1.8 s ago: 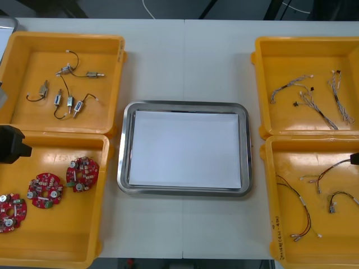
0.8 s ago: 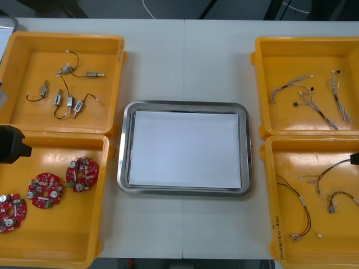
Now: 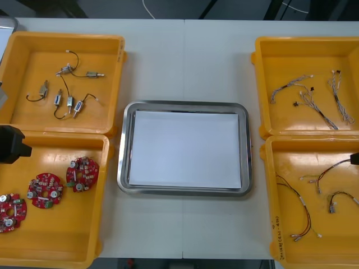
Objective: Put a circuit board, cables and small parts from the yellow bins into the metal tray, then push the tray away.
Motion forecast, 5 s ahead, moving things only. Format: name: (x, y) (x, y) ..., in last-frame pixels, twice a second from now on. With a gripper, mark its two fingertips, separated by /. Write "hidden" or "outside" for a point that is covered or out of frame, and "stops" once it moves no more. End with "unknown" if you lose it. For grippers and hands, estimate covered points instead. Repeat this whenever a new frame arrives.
robot's left gripper: (28, 153)/(5, 154) (28, 153)/(5, 154) (28, 153)/(5, 154) (28, 153)/(5, 154) (28, 153)/(5, 154) (27, 159)/(5, 159) (24, 162)/(2, 163) (12, 176)/outside (10, 175)/outside (5, 180)/outside (7, 186)/outside
robot's right gripper: (352, 160)/outside (352, 160)/outside (352, 160)/outside (352, 160)/outside (352, 160)/outside (351, 156)/outside (357, 166)/outside outside outside outside outside

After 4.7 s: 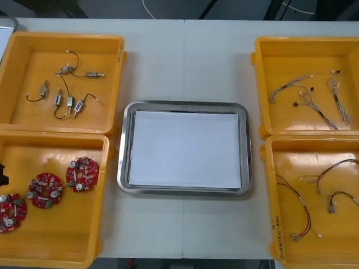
round red circuit board: (9, 213) (9, 213) (9, 213) (9, 213) (8, 214) (7, 214) (6, 218) (3, 215) (14, 192) (48, 165) (91, 157)
red and black cable: (346, 200) (346, 200) (346, 200) (346, 200) (346, 200) (346, 200) (347, 202) (347, 203) (352, 202) (357, 208) hidden
robot's left gripper: (5, 182)/outside (9, 189)/outside (12, 192)/outside (11, 196)/outside (12, 198)/outside (5, 200)/outside (5, 202)/outside outside (11, 179)/(5, 179) (56, 150)/(51, 149) (99, 140)/(95, 138)
robot's right gripper: outside outside (357, 173)/outside (351, 175)/(352, 193) (345, 184)/(346, 202) (345, 187)/(346, 205) (346, 194)/(347, 199) (346, 196)/(346, 196) (352, 195)/(352, 196) outside outside

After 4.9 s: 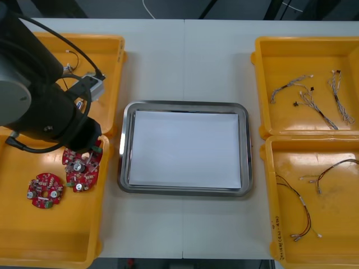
round red circuit board: (82, 156) (126, 159) (138, 161) (149, 163) stops
red and black cable: hidden hidden hidden (357, 99) (346, 129) (340, 139) (327, 142) (293, 142) (252, 144) (219, 152) (207, 160)
robot's left gripper: (89, 142)/(84, 140) (135, 145)/(130, 142) (151, 153)/(147, 150) (158, 153)/(154, 150) (164, 156)/(149, 147) (153, 145)/(137, 137) (125, 112)/(106, 107) (89, 98)/(69, 95) (61, 96)/(43, 91) (57, 88)/(40, 85) (51, 88)/(35, 85)
robot's right gripper: outside outside outside outside (355, 154)/(355, 153) (351, 157)/(352, 156) (338, 160)/(338, 160) (306, 153)/(306, 153) (255, 154)/(255, 154) (233, 162)/(233, 162) (224, 171)/(224, 170)

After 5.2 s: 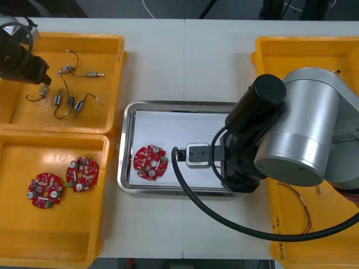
small metal solenoid with black wire: (41, 91) (41, 91) (41, 91) (41, 91) (42, 92) (40, 91) (35, 81) (37, 79) (63, 87) (99, 98) (127, 111)
robot's left gripper: (50, 84)/(33, 82) (52, 88)/(36, 86) (55, 96)/(39, 94) (51, 96)/(45, 95) (51, 96)/(46, 95) (49, 95)/(44, 94) (42, 88)/(37, 86) (46, 86)/(41, 84) (73, 90)/(67, 89) (109, 105)/(103, 104) (136, 116)/(131, 114)
robot's right gripper: (225, 169)/(225, 169) (222, 166)/(222, 166) (219, 167)/(219, 166) (214, 168)/(214, 168) (214, 177)/(215, 159) (216, 178)/(216, 160) (216, 163)/(218, 143) (223, 142)/(228, 122) (250, 115)/(259, 94) (289, 95)/(303, 76) (324, 86)/(341, 72)

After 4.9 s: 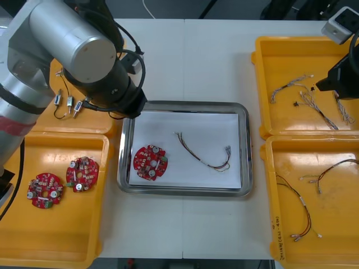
small metal solenoid with black wire: (124, 108) (137, 120) (140, 126) (142, 129) stops
robot's left gripper: (132, 113)/(127, 112) (145, 125)/(140, 123) (148, 130)/(144, 129) (154, 134)/(138, 128) (151, 133)/(135, 127) (137, 106)/(119, 103) (110, 86)/(91, 86) (76, 80)/(57, 79) (56, 87)/(38, 87) (55, 89)/(37, 87) (55, 94)/(39, 93)
robot's right gripper: (318, 87)/(334, 72) (339, 93)/(357, 83) (349, 94)/outside (358, 99)/outside (358, 97)/outside (354, 95)/outside (343, 87)/outside (341, 100)/(357, 96) (333, 103)/(348, 100) (329, 101)/(344, 97) (328, 107)/(343, 105)

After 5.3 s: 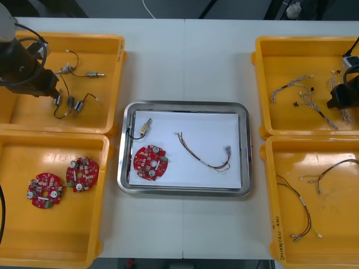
small metal solenoid with black wire: (58, 103) (58, 103) (58, 103) (58, 103) (57, 103) (56, 103) (49, 95) (46, 91) (50, 89) (65, 82) (73, 81)
grey and white wire bundle: (339, 98) (339, 98) (341, 99) (344, 95) (347, 71) (351, 47) (316, 42) (278, 54) (249, 80) (229, 107) (212, 114)
robot's left gripper: (57, 98)/(41, 97) (62, 101)/(46, 99) (66, 102)/(50, 99) (67, 100)/(51, 98) (66, 103)/(51, 101) (61, 102)/(56, 101) (56, 96)/(50, 95) (50, 89)/(45, 88) (57, 89)/(50, 88) (71, 82)/(65, 81) (80, 83)/(74, 83)
robot's right gripper: (328, 107)/(343, 105) (327, 107)/(343, 105) (334, 107)/(334, 107) (344, 106)/(344, 106) (357, 94)/(357, 94) outside (324, 42)/(325, 41) (278, 58)/(278, 57) (249, 83)/(249, 83) (234, 115)/(234, 114) (211, 123)/(211, 123)

